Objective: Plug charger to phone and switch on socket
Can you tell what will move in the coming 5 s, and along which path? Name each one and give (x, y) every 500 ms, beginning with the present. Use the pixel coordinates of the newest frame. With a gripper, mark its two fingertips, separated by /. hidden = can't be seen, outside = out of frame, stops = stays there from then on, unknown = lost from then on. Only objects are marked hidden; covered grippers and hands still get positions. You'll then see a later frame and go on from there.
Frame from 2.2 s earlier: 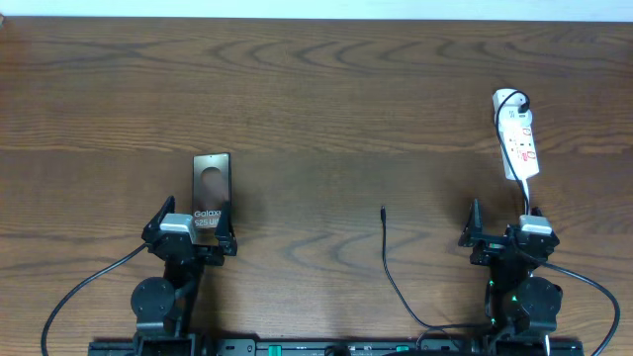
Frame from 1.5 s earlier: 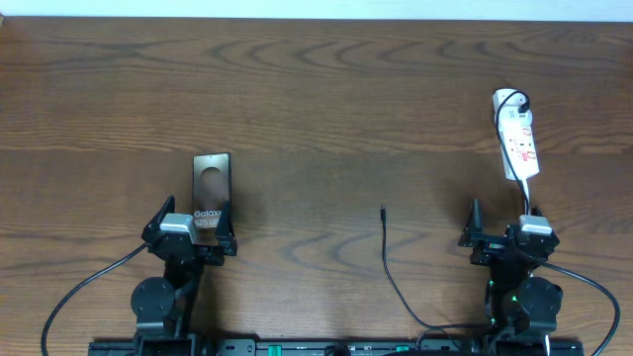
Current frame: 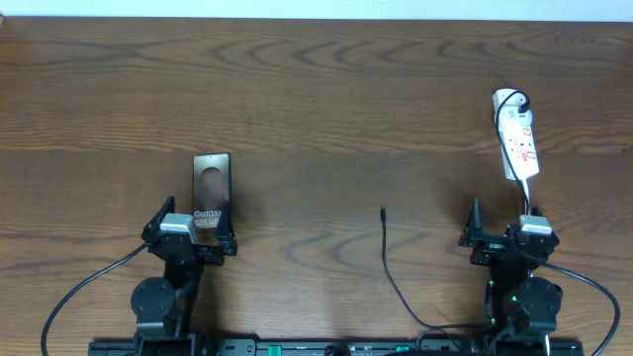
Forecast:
robot's left gripper: (177, 199)/(227, 204) (177, 199)/(227, 204) (178, 198)/(228, 205) (167, 162)/(221, 166) (164, 146)/(216, 144) (170, 158)/(221, 155) (171, 160)/(222, 156) (184, 181)/(231, 177) stops

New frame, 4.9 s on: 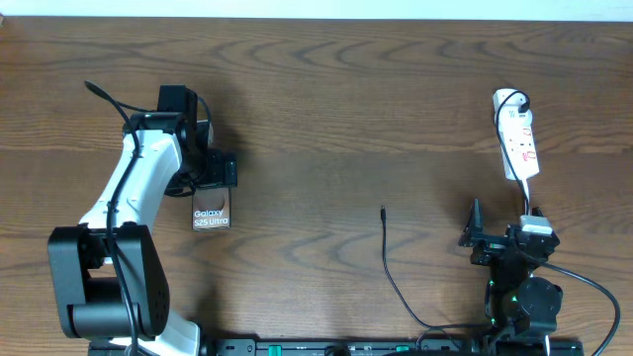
robot's left gripper: (186, 185)/(231, 181) (186, 189)/(231, 185) (185, 187)/(230, 184) (188, 195)/(231, 192) (189, 196)/(232, 193) (189, 194)/(232, 192) (188, 195)/(231, 193) stops

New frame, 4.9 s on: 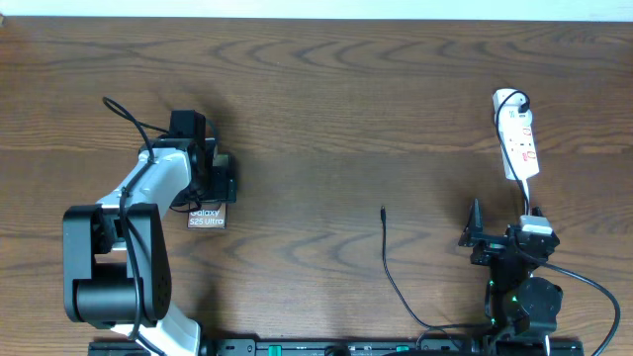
Galaxy smartphone: (209, 191) (208, 191) (208, 191) (208, 191) (208, 191) (212, 175) (217, 162) (240, 161) (263, 166) (273, 168) (273, 172)
robot's left gripper: (191, 198)/(228, 196) (192, 197)/(227, 196) (195, 197)/(226, 196) (195, 197)/(226, 196) (195, 197)/(226, 196) (198, 198)/(229, 196) (199, 168)/(228, 152) (249, 176)/(259, 143) (271, 182)/(274, 144) (277, 183)/(278, 144) (280, 184)/(279, 144)

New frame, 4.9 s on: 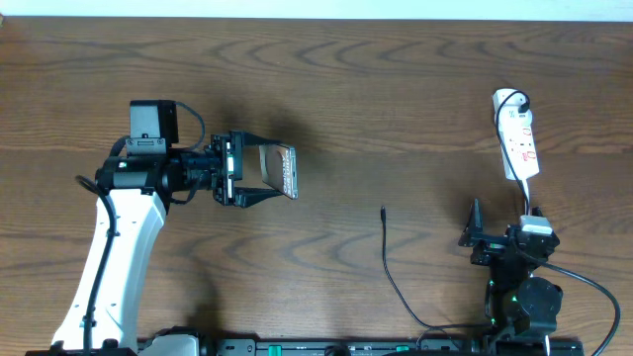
Galaxy smartphone: (277, 169) (256, 183) (226, 199) (218, 203) (223, 202) (229, 200) (236, 199) (262, 195) (285, 192) (292, 195) (292, 196)
robot's left gripper: (280, 184)/(279, 144) (264, 194)/(266, 157) (221, 219)/(228, 184) (217, 220)/(224, 184) (217, 219)/(223, 183) (215, 218)/(220, 182) (229, 218)/(234, 183) (260, 214)/(267, 180) (287, 209)/(293, 175) (295, 211)/(301, 176) (295, 211)/(301, 176)
robot's right gripper: (476, 202)/(531, 209) (476, 202)/(531, 209) (474, 201)/(528, 207) (449, 201)/(497, 197) (412, 157)/(442, 149) (365, 150)/(373, 163) (316, 167)/(330, 178) (292, 181)/(311, 189) (280, 189)/(304, 196) stops

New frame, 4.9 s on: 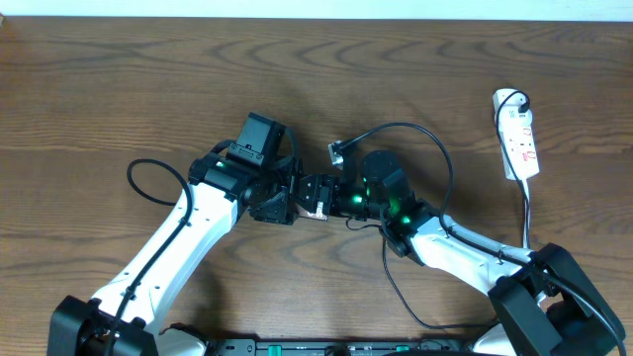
Galaxy smartphone: (292, 196) (292, 196) (291, 196) (292, 196) (293, 196) (309, 193) (330, 180) (335, 130) (319, 122) (302, 127) (294, 131)
robot's left gripper: (295, 211)/(301, 176) (295, 211)/(301, 176) (296, 211)/(302, 176) (296, 211)/(302, 176) (296, 212)/(302, 177) (293, 211)/(304, 174) (265, 190)/(283, 155) (257, 163)/(269, 130) (259, 123)/(267, 90) (269, 112)/(279, 79) (273, 112)/(283, 77)
robot's right gripper: (284, 190)/(301, 195) (286, 191)/(300, 195) (289, 192)/(297, 194) (292, 193)/(295, 193) (295, 193)/(295, 193) (301, 193)/(301, 194) (335, 177)/(335, 177) (345, 128)/(345, 128) (330, 121)/(330, 121) (305, 125)/(305, 126) (295, 130)/(294, 131)

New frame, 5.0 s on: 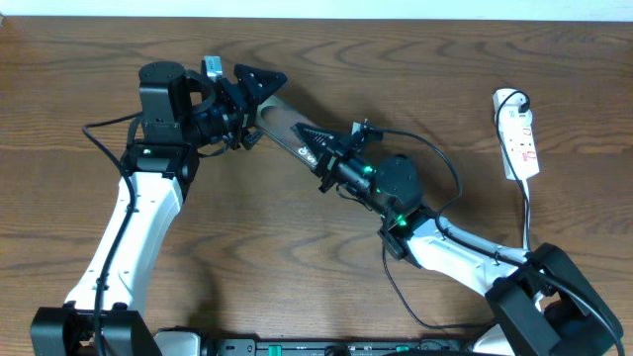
Galaxy smartphone: (294, 131) (291, 132) (291, 130) (291, 127) (292, 125) (293, 124) (293, 124) (293, 124) (293, 124) (263, 126) (237, 135)
robot's left gripper: (273, 112)/(283, 77) (272, 107)/(279, 79) (277, 101)/(280, 88) (278, 98)/(280, 91) (280, 96)/(281, 94) (281, 95)/(282, 94) (281, 95)/(282, 94) (282, 95)/(283, 94) (282, 95)/(283, 94) (258, 92)/(258, 91) (233, 102)/(233, 101)
robot's right gripper: (295, 130)/(294, 131) (293, 131)/(292, 131) (293, 129)/(293, 130) (294, 128)/(294, 128) (295, 126)/(295, 127) (296, 126)/(296, 126) (296, 126)/(296, 126) (296, 126)/(294, 132) (300, 112)/(286, 150) (298, 113)/(289, 148) (292, 125)/(303, 137)

